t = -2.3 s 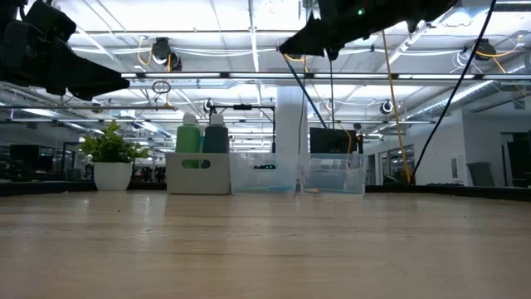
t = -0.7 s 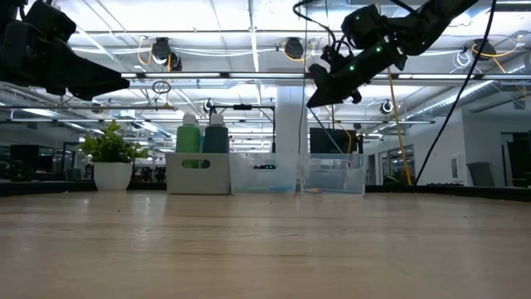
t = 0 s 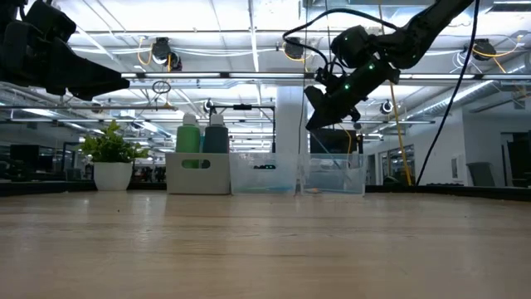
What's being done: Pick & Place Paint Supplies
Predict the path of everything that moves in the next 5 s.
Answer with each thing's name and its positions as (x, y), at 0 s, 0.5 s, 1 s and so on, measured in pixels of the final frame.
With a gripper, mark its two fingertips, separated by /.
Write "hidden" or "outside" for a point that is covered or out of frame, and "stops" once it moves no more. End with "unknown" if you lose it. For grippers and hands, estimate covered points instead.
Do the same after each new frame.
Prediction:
blue paintbrush: (325, 149) (329, 155) (329, 155) (329, 155) (330, 167) (332, 190) stops
robot's right gripper: (313, 123)/(313, 123) (321, 134)/(321, 134) (321, 135)/(321, 135) (321, 134)/(321, 134) (321, 134)/(324, 135) (319, 133)/(326, 135) (319, 123)/(324, 127) (339, 90)/(342, 96) (379, 97)/(383, 101) (394, 126)/(397, 128) (394, 101)/(396, 104)

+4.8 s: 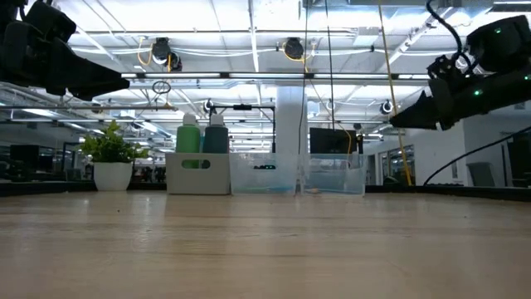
robot's right gripper: (393, 111)/(396, 114) (395, 86)/(396, 90) (435, 47)/(419, 56) (408, 89)/(402, 93) (412, 111)/(406, 112) stops

